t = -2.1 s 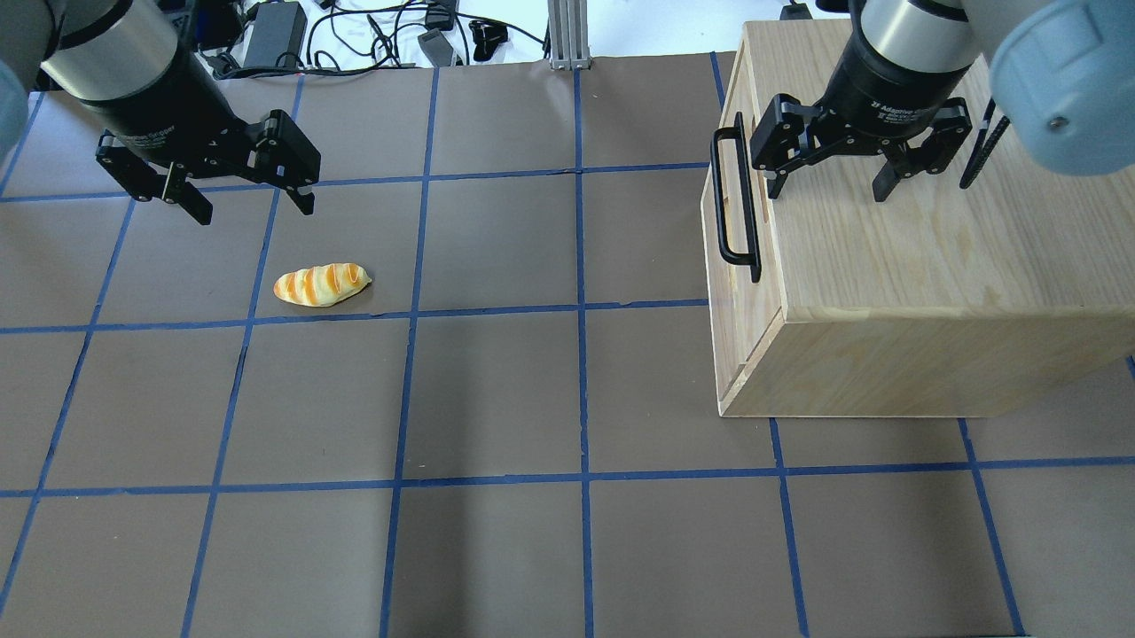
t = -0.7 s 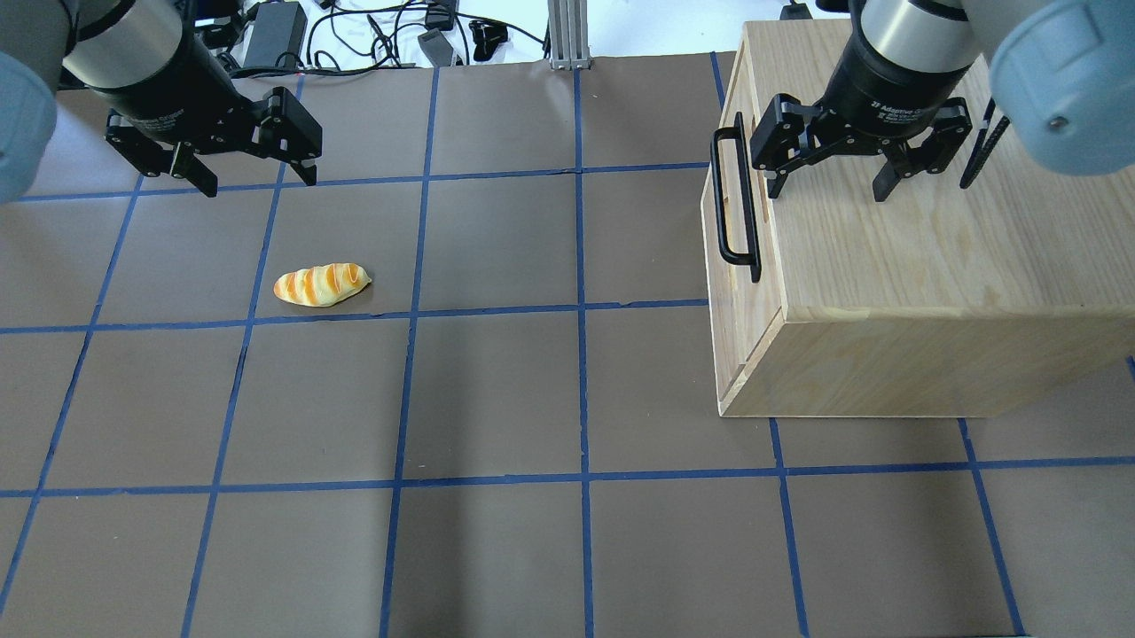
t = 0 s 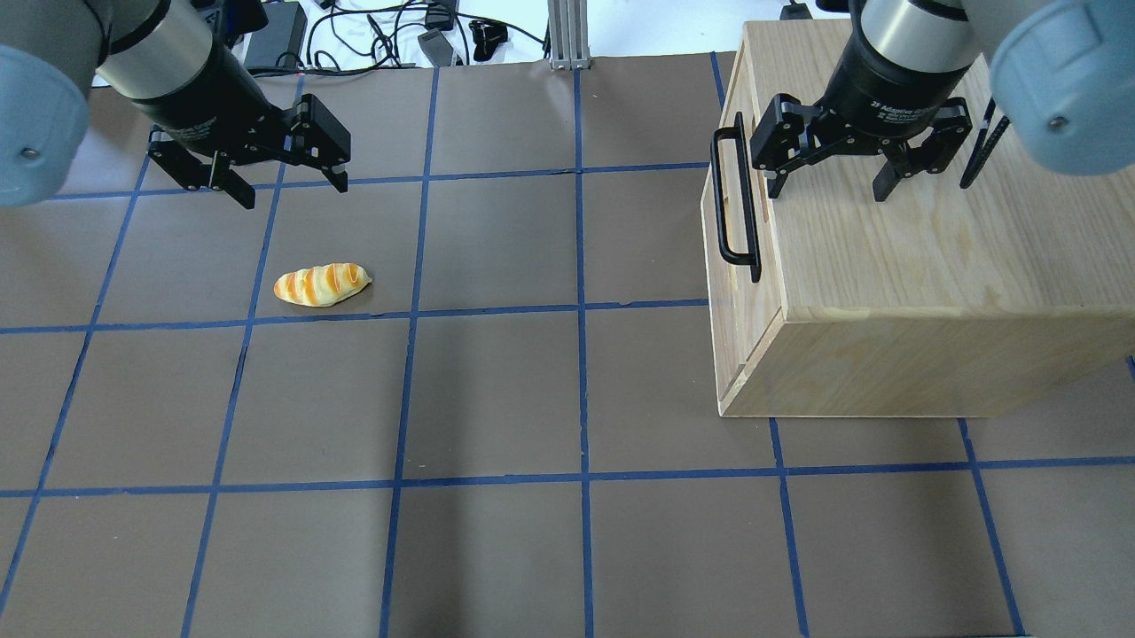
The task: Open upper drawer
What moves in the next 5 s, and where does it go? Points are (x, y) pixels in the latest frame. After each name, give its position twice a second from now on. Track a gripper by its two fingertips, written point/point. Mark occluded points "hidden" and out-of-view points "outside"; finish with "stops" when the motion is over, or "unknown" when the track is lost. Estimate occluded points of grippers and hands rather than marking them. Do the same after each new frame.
robot's left gripper: (258, 201)/(343, 185) (364, 172)/(443, 151) (482, 178)/(559, 153) (574, 195)/(649, 165) (626, 202)/(701, 170) (651, 216)/(726, 183) (661, 224)/(736, 192) (661, 228)/(735, 196) (661, 230)/(734, 198) (659, 232)/(731, 200) (652, 230)/(724, 199)

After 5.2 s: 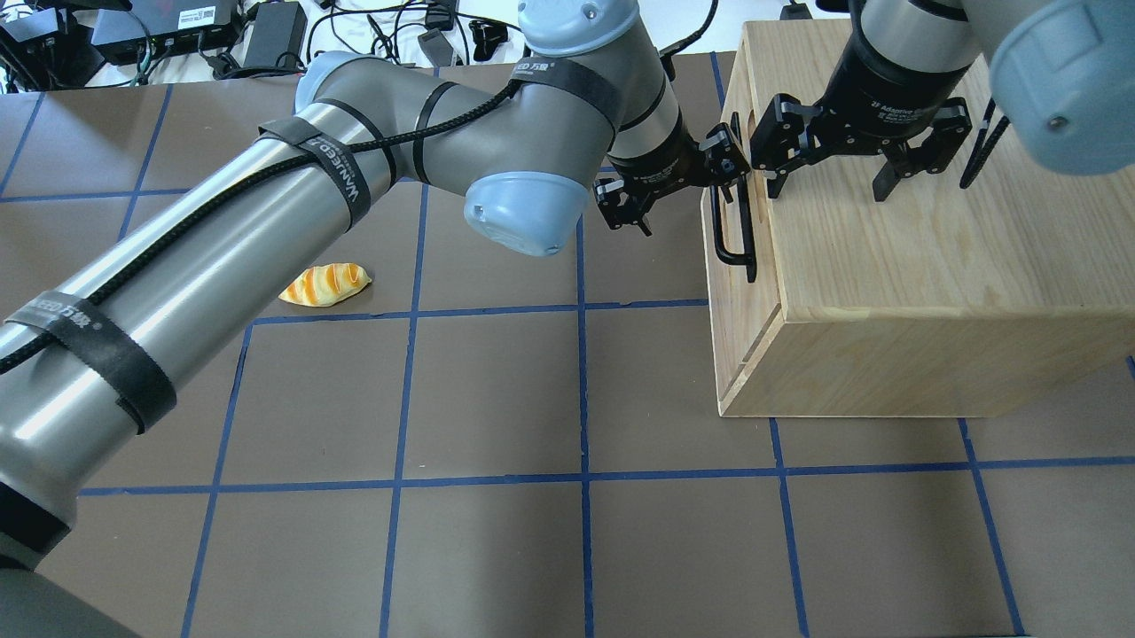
wooden upper drawer with black handle: (894, 206) (880, 206) (860, 206) (839, 206) (811, 206) (785, 206) (767, 206) (747, 206) (731, 206) stops
robot's left gripper: (650, 228)/(722, 198) (638, 221)/(710, 192) (618, 211)/(689, 181) (592, 199)/(663, 169) (568, 189)/(638, 159) (545, 182)/(614, 152) (520, 175)/(589, 146) (500, 169)/(568, 140) (487, 163)/(555, 134) (436, 137)/(511, 110) (314, 114)/(396, 92)

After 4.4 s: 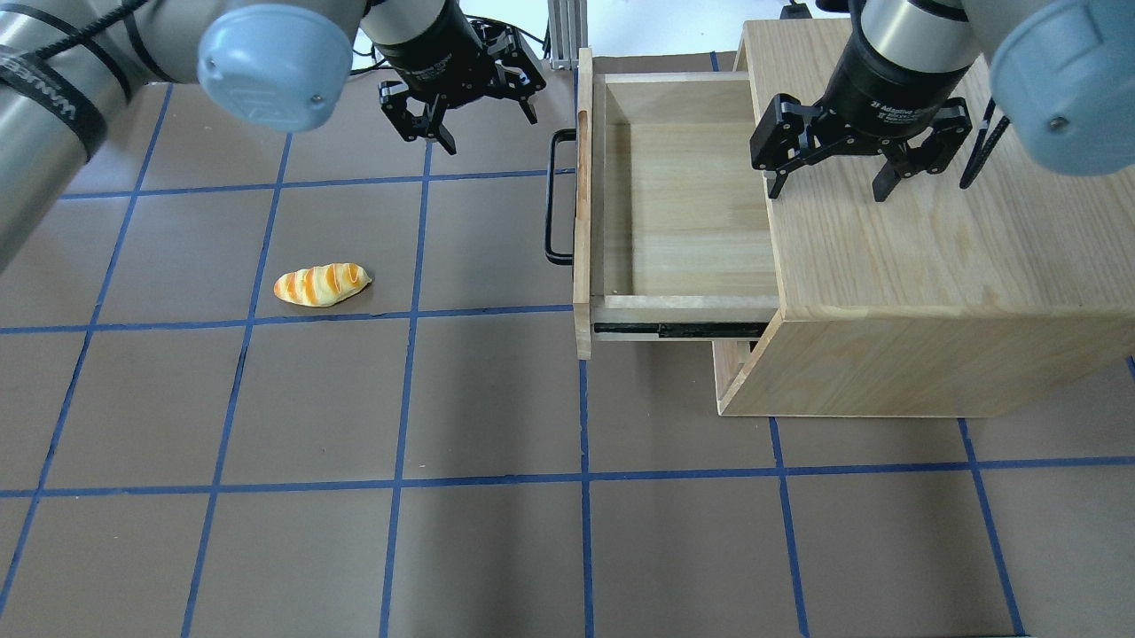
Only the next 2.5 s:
robot's left gripper: (455, 147)/(529, 118) (332, 116)/(413, 93) (255, 114)/(341, 94) (250, 161)/(337, 147) (228, 189)/(320, 182) (227, 199)/(319, 193)

